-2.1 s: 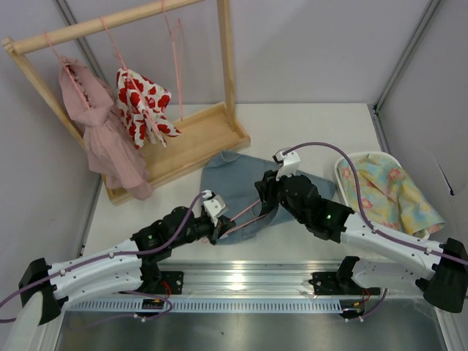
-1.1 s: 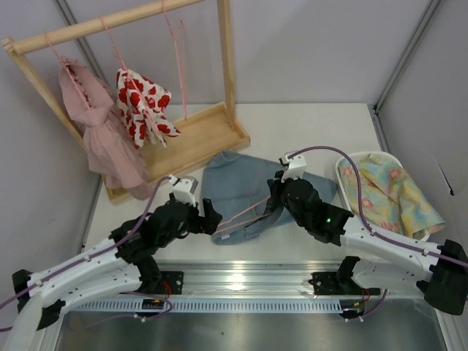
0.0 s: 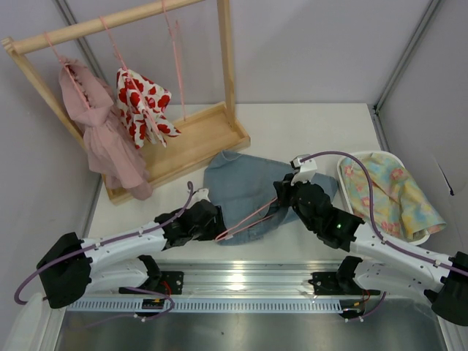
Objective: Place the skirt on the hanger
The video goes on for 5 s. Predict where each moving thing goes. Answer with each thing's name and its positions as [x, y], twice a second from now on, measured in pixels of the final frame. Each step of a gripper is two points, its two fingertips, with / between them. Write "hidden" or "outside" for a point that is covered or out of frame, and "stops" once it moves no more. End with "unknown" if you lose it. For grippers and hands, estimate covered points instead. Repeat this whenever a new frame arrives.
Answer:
blue denim skirt: [254, 194] [254, 194] [262, 189] [263, 186] [260, 184] [258, 182] [253, 181] [248, 183] [244, 181] [240, 182] [237, 181]
pink wire hanger: [268, 211] [269, 211] [267, 208] [270, 194] [271, 192] [264, 191] [266, 180] [261, 176] [268, 175] [258, 177] [251, 179]
robot's left gripper: [209, 233]/[226, 231] [221, 230]/[221, 230] [214, 207]/[214, 207] [209, 205]/[209, 205] [204, 195]/[204, 195] [203, 189]/[203, 189] [200, 187]/[200, 187] [198, 183]/[198, 183] [192, 180]/[192, 180] [190, 171]/[190, 171] [188, 170]/[188, 170]
robot's right gripper: [276, 182]/[276, 182] [277, 183]/[277, 183] [275, 182]/[275, 182] [287, 168]/[287, 168] [288, 171]/[288, 171] [281, 171]/[282, 171] [293, 158]/[293, 158] [286, 157]/[286, 157] [297, 157]/[298, 157] [285, 161]/[285, 161] [275, 165]/[275, 165]

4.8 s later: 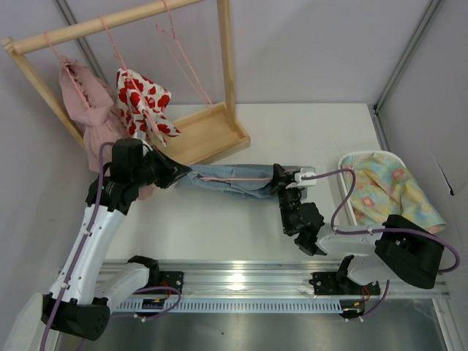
blue denim skirt: [238, 181] [233, 179] [227, 180] [221, 175] [217, 172] [219, 175] [215, 172] [210, 170] [212, 166] [220, 164] [231, 167]
pink wire hanger: [253, 179] [247, 177] [238, 178] [233, 169] [232, 164] [235, 163] [236, 154] [235, 151] [237, 149] [247, 141] [258, 137]
robot's left gripper: [189, 170]/[189, 170] [181, 167]/[181, 167] [176, 164]/[176, 164] [171, 160]/[171, 160] [171, 157]/[171, 157] [187, 160]/[187, 160] [185, 147]/[185, 147] [170, 139]/[170, 139] [177, 134]/[177, 134] [188, 137]/[188, 137] [181, 144]/[181, 144]
robot's right gripper: [277, 164]/[277, 164] [263, 159]/[263, 159] [247, 164]/[248, 164] [250, 160]/[250, 160] [244, 145]/[245, 145] [242, 140]/[242, 139] [240, 137]/[240, 137] [250, 132]/[250, 132] [239, 138]/[240, 138] [272, 110]/[273, 110] [298, 110]/[298, 111]

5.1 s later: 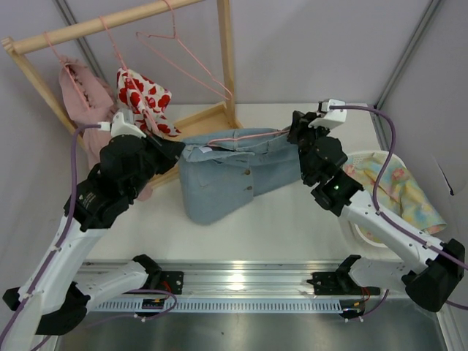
blue denim skirt: [234, 169] [224, 166] [227, 174] [233, 169] [233, 164] [232, 164] [237, 178] [250, 168] [251, 167] [252, 168] [241, 170]
pink wire hanger: [262, 136] [257, 140] [257, 157] [257, 147] [257, 144] [260, 138] [265, 141] [273, 136] [273, 136] [274, 137] [271, 129]
robot's left gripper: [181, 144]/[181, 144] [181, 136]/[181, 136] [200, 128]/[200, 128] [208, 136]/[208, 136] [211, 127]/[211, 127] [177, 119]/[208, 120] [196, 120]/[220, 143] [191, 163]/[205, 177] [204, 170]/[204, 170] [207, 175]/[207, 175] [191, 183]/[191, 183]
robot's right gripper: [297, 112]/[298, 112] [285, 118]/[285, 118] [252, 136]/[253, 136] [266, 109]/[266, 109] [240, 121]/[241, 121] [244, 101]/[244, 101] [248, 104]/[249, 103] [265, 97]/[265, 97] [269, 95]/[269, 94] [267, 99]/[267, 99] [277, 92]/[278, 92]

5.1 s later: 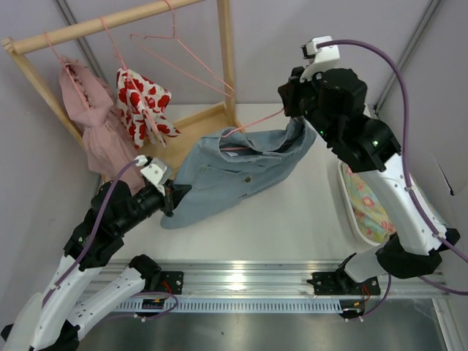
blue denim skirt: [238, 170] [279, 162] [261, 180] [251, 183] [248, 181] [246, 181] [248, 181] [246, 177] [241, 175] [232, 176] [235, 173]
pink wire hanger: [271, 127] [289, 121] [274, 144] [264, 146] [260, 142] [260, 142] [260, 141] [258, 138] [248, 139] [239, 140] [234, 139]
robot's left gripper: [190, 184]/[191, 185] [183, 177]/[199, 189] [192, 113]/[209, 134] [247, 122]/[257, 138] [249, 140]/[255, 149] [258, 140]/[258, 140] [257, 140]/[257, 140] [255, 136]/[255, 136] [242, 135]/[242, 135] [236, 140]/[236, 140] [227, 137]/[227, 137]
robot's right gripper: [284, 87]/[284, 87] [307, 83]/[307, 83] [276, 107]/[276, 107] [256, 109]/[257, 108] [260, 105]/[260, 105] [261, 104]/[262, 104] [262, 106]/[267, 104] [285, 104]/[317, 100] [313, 123]/[342, 124] [294, 145]/[317, 130] [299, 133]/[299, 133]

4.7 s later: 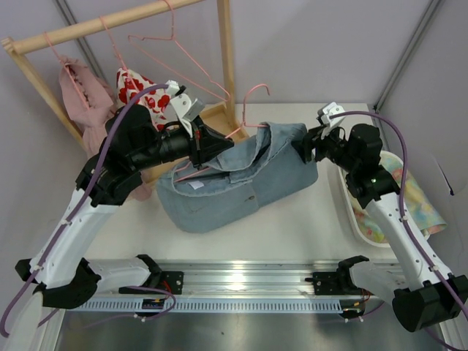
blue denim skirt: [235, 177] [235, 171] [228, 169] [215, 172] [212, 173] [211, 177] [212, 177] [211, 174] [211, 169] stops
pink wire hanger: [237, 142] [232, 137] [224, 134] [214, 130] [219, 128] [221, 134] [220, 134] [217, 131] [214, 119] stops
robot's left gripper: [233, 141]/[233, 141] [224, 135]/[224, 135] [222, 137]/[222, 137] [210, 133]/[210, 133] [214, 127]/[214, 127] [217, 135]/[217, 135] [215, 137]/[215, 137] [211, 133]/[211, 133] [214, 122]/[214, 122] stops
robot's right gripper: [293, 142]/[308, 131] [305, 129]/[305, 129] [304, 132]/[304, 132] [308, 125]/[331, 120] [259, 134]/[280, 126] [256, 112]/[263, 110] [266, 105]/[266, 105] [266, 102]/[292, 98] [231, 176]/[245, 149] [197, 183]/[206, 153] [189, 168]/[191, 159]

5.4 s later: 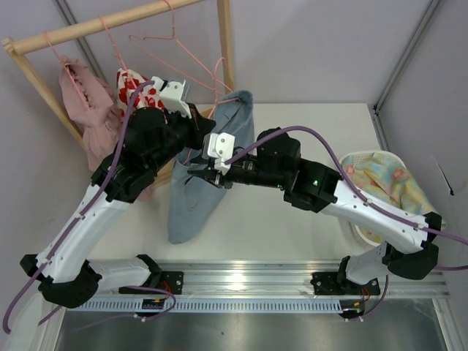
blue denim skirt: [208, 165] [209, 168] [207, 168] [207, 169] [207, 170] [209, 173] [213, 174] [212, 168] [202, 169] stops
pink wire hanger: [214, 118] [212, 120] [208, 120] [208, 122] [208, 125] [210, 129] [212, 131] [205, 130] [193, 125] [196, 124] [187, 120]
robot's left gripper: [214, 121]/[214, 121] [212, 127]/[212, 127] [209, 126]/[209, 126] [210, 135]/[210, 135] [201, 136]/[201, 136] [208, 134]/[208, 134] [206, 133]/[206, 133] [202, 135]/[202, 135] [188, 130]/[188, 130] [194, 130]/[194, 130] [185, 125]/[185, 125]
robot's right gripper: [188, 173]/[190, 162] [187, 167]/[187, 167] [191, 159]/[191, 159] [232, 105]/[261, 79] [283, 119]/[305, 112] [269, 139]/[283, 120] [273, 128]/[273, 128] [273, 135]/[283, 125] [277, 141]/[290, 129] [277, 142]/[277, 142] [292, 149]/[292, 149]

